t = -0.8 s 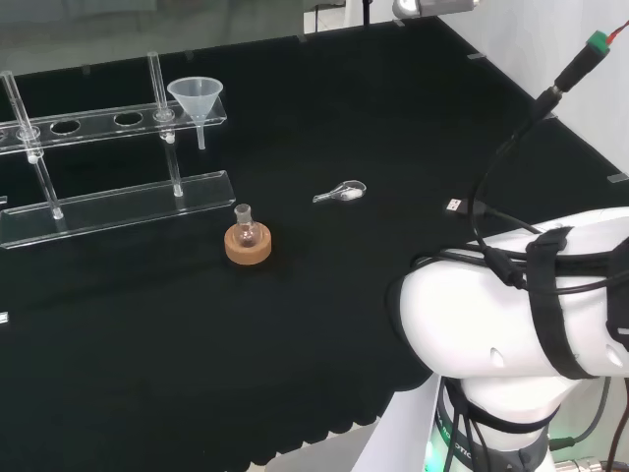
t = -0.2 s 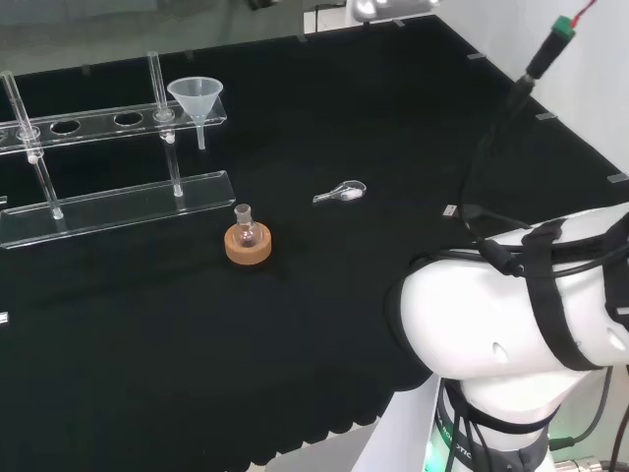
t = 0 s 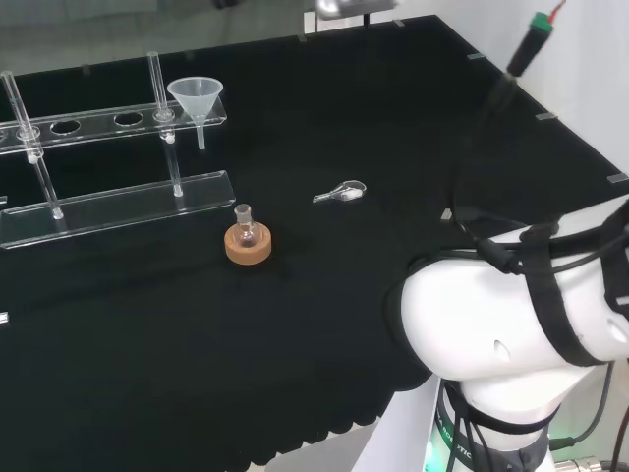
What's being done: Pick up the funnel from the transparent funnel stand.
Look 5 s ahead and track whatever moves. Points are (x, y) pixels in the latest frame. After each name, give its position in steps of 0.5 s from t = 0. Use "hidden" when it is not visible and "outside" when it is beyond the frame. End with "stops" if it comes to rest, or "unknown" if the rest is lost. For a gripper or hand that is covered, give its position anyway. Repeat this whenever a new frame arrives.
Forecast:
robot's hand: outside outside outside outside outside (175, 15) (163, 49) (169, 65) (177, 73) (176, 81) (186, 83)

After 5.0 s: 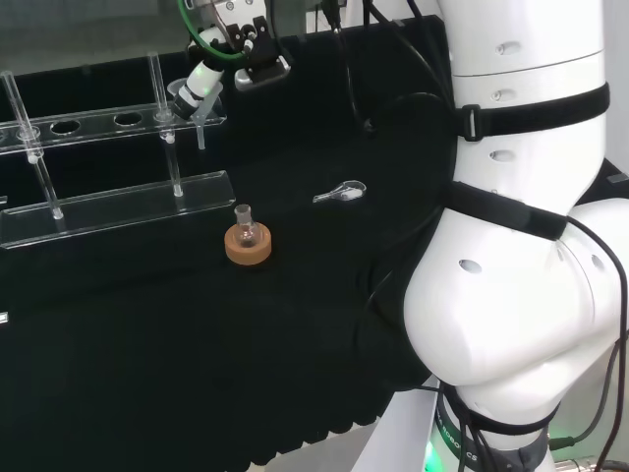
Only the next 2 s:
translucent plastic funnel: (197, 101) (197, 101) (196, 99) (190, 83) (176, 44)
robot's hand: (186, 83) (188, 80) (199, 96) (199, 84) (184, 38)

